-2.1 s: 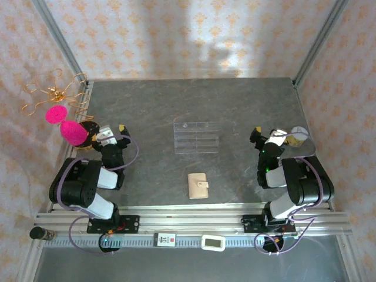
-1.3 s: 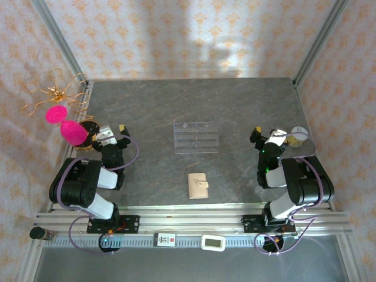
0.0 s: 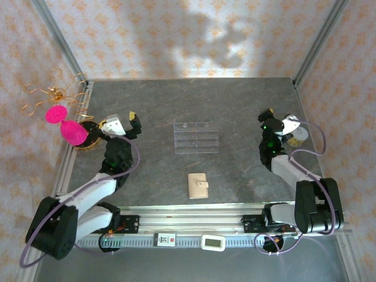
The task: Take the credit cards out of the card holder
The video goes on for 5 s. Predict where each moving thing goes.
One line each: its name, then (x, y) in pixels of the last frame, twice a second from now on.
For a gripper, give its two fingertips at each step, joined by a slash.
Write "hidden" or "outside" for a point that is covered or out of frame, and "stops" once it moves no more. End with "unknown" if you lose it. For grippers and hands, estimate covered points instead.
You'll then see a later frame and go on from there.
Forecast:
beige card holder: (198, 186) (198, 186) (198, 186) (198, 186) (197, 186) (197, 178) (196, 161) (189, 153) (185, 150) stops
robot's left gripper: (106, 120)/(129, 113) (99, 134)/(111, 123) (112, 140)/(117, 133) (153, 148)/(161, 144) (161, 161)/(171, 159) (169, 166)/(181, 165) (179, 162)/(186, 164) (182, 155)/(187, 161) (184, 156)/(184, 156) stops
robot's right gripper: (271, 112)/(286, 127) (241, 121)/(254, 132) (203, 155)/(214, 158) (200, 172)/(208, 173) (201, 176)/(205, 176) (198, 170)/(198, 170) (198, 154)/(198, 154) (192, 140)/(192, 140) (190, 137)/(190, 137) (192, 144)/(202, 144) (186, 148)/(196, 148)

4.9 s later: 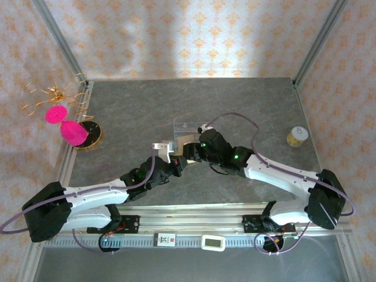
beige card holder: (187, 150) (185, 152) (186, 155) (182, 162) (179, 169) (181, 172) (184, 173) stops
robot's left gripper: (186, 155)/(187, 155) (184, 157)/(184, 157) (186, 161)/(186, 161) (189, 177)/(193, 177) (172, 163)/(186, 161) (166, 157)/(178, 157) (175, 166)/(179, 166) (157, 157)/(172, 155) (142, 155)/(159, 151) (143, 159)/(159, 156) (143, 161)/(159, 158)
robot's right gripper: (186, 149)/(197, 148) (190, 147)/(190, 147) (206, 156)/(206, 156) (208, 171)/(208, 171) (196, 164)/(196, 164) (201, 165)/(201, 165) (212, 172)/(218, 172) (186, 162)/(196, 161) (168, 170)/(178, 167) (172, 172)/(189, 169) (173, 172)/(189, 169)

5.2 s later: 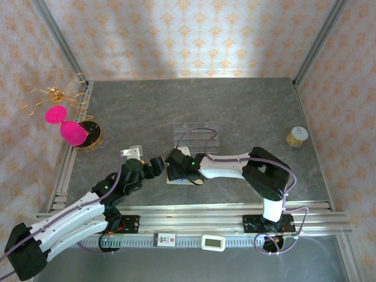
robot's left gripper: (144, 161)/(160, 158) (151, 163)/(162, 161) (164, 165)/(170, 165) (180, 171)/(180, 171) (181, 171)/(181, 171) (182, 171)/(182, 171) (183, 171)/(183, 171) (181, 172)/(181, 172) (177, 174)/(177, 174) stops
robot's right gripper: (173, 172)/(189, 169) (176, 171)/(187, 169) (182, 172)/(186, 171) (184, 173)/(188, 173) (187, 173)/(193, 171) (197, 173)/(207, 171) (208, 166)/(217, 166) (192, 177)/(195, 177) (194, 176)/(197, 177) (192, 177)/(195, 178) (192, 173)/(195, 173)

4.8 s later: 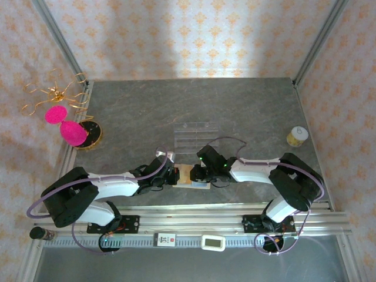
gold credit card: (186, 175) (186, 175) (186, 174) (187, 174) (188, 174) (190, 174) (192, 174) (193, 174) (194, 173) (197, 174) (198, 174)
robot's left gripper: (179, 174)/(179, 174) (177, 173)/(177, 173) (179, 173)/(179, 173) (180, 173)/(180, 173) (180, 173)/(180, 173) (186, 176)/(186, 176) (186, 176)/(186, 176) (186, 176)/(186, 176) (186, 176)/(186, 176) (183, 173)/(186, 173) (186, 166)/(194, 167)
robot's right gripper: (192, 177)/(194, 177) (190, 170)/(193, 170) (191, 176)/(193, 177) (192, 177)/(192, 177) (198, 177)/(198, 177) (199, 177)/(199, 177) (199, 170)/(202, 171) (195, 171)/(198, 172) (202, 172)/(202, 172) (204, 172)/(204, 172) (202, 171)/(205, 172)

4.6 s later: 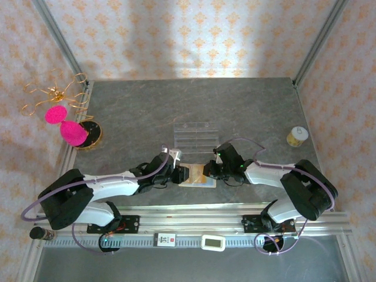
gold credit card: (197, 174) (198, 174) (198, 174) (198, 174) (199, 174) (211, 171) (204, 156) (194, 143) (186, 140) (183, 137) (196, 122)
robot's left gripper: (183, 171)/(189, 171) (187, 165)/(195, 166) (188, 167)/(193, 169) (189, 169)/(190, 169) (189, 169)/(189, 169) (186, 170)/(189, 170) (177, 154)/(187, 155) (174, 144)/(182, 146) (180, 145)/(183, 146) (180, 145)/(180, 145) (193, 125)/(193, 125)
robot's right gripper: (204, 172)/(205, 172) (202, 171)/(205, 172) (202, 170)/(205, 171) (202, 171)/(205, 172) (204, 171)/(204, 171) (215, 167)/(215, 167) (209, 152)/(209, 152) (201, 137)/(201, 137) (191, 138)/(191, 138) (189, 138)/(190, 138) (224, 130)/(227, 131)

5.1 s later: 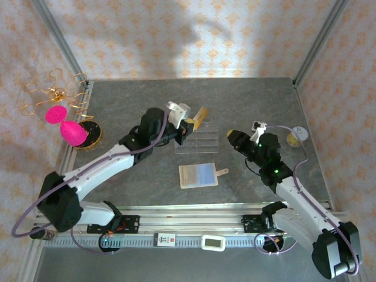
gold credit card: (200, 118) (202, 119) (205, 120) (207, 120) stops
robot's left gripper: (194, 122)/(194, 122) (206, 114)/(206, 114) (202, 121)/(202, 121) (203, 121)/(203, 121) (204, 122)/(204, 122) (202, 125)/(202, 125) (203, 113)/(204, 120) (202, 92)/(208, 102) (170, 120)/(185, 127) (157, 139)/(168, 140) (173, 162)/(175, 162)
robot's right gripper: (229, 132)/(231, 134) (233, 140)/(236, 143) (234, 134)/(237, 136) (234, 136)/(237, 138) (234, 135)/(238, 138) (234, 135)/(238, 138) (234, 135)/(238, 137) (228, 136)/(235, 140) (194, 169)/(203, 167) (188, 174)/(194, 171) (193, 171)/(193, 171)

